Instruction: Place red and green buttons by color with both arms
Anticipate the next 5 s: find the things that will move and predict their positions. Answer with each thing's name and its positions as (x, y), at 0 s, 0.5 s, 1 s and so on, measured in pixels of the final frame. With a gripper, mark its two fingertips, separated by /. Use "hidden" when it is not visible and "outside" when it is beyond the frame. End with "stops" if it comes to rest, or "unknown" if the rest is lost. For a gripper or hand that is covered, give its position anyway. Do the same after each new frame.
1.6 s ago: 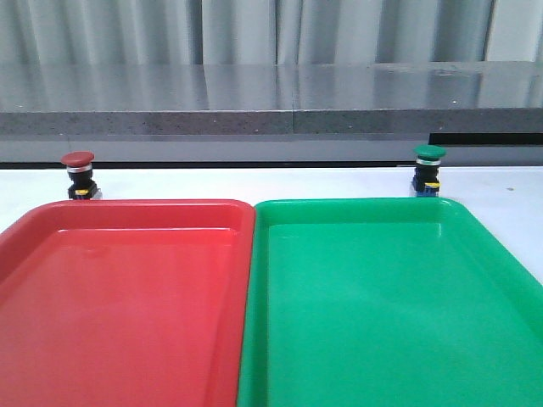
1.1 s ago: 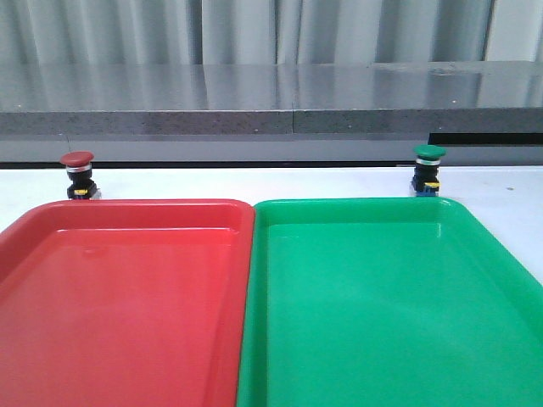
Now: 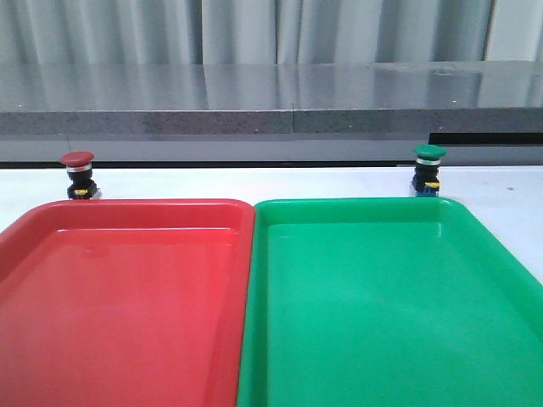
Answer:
red push button: (81, 180) (81, 180) (81, 180) (81, 180) (81, 180) (81, 180) (81, 180) (83, 179) (84, 179) (82, 137) (105, 138)
robot's left gripper: outside outside outside outside/(56, 73) (43, 130)/(98, 127) (71, 168)/(122, 167) (76, 165)/(120, 165) (85, 165)/(111, 165) (87, 164)/(110, 164) (78, 118)/(102, 116) (100, 115)/(126, 110)

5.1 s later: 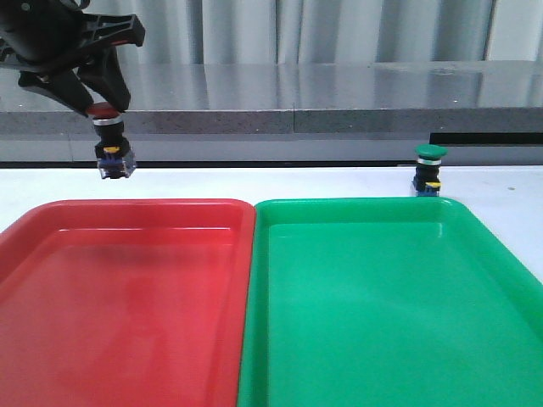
red push button: (111, 141) (113, 184) (116, 226) (118, 233) stops
robot's left gripper: (106, 119)/(132, 114) (120, 170)/(148, 164) (113, 205)/(141, 199) (113, 213)/(146, 206) (100, 202)/(157, 188) outside/(51, 42) outside outside outside outside outside

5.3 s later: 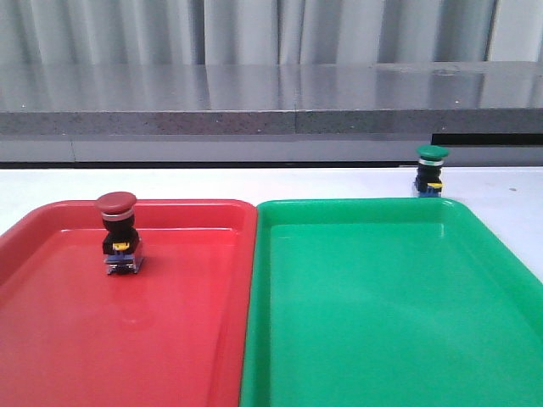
robot's right gripper: outside outside outside outside outside outside outside outside (488, 48)/outside (422, 113)/(467, 114) (412, 159)/(455, 160)

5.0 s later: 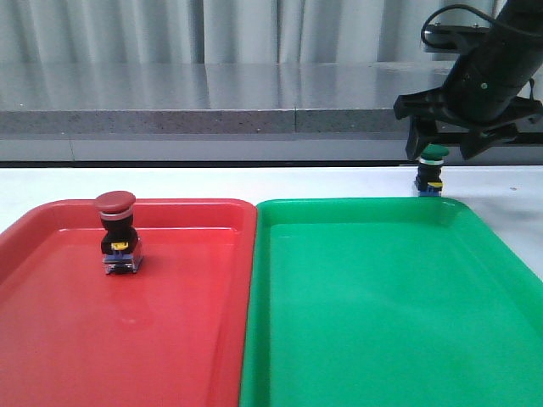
green push button: (428, 173) (428, 173) (432, 168) (432, 144) (410, 125) (390, 163) (381, 187) (379, 212) (379, 224) stops
robot's right gripper: (412, 159)/(455, 160) (410, 168)/(448, 169) (414, 164)/(441, 164) (421, 120)/(449, 120) (376, 107)/(405, 106) (356, 141)/(389, 140) (360, 177)/(394, 178) (358, 197)/(391, 199) (358, 206)/(392, 207) (348, 212)/(405, 214) (353, 110)/(412, 116)

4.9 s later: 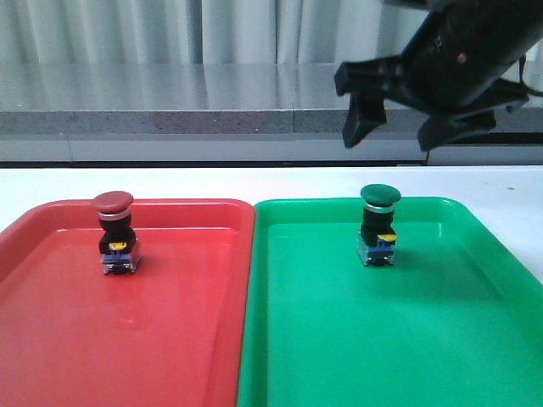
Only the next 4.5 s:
robot's right gripper: (349, 145)/(407, 150) (464, 2)/(535, 1) outside outside outside outside outside outside outside outside

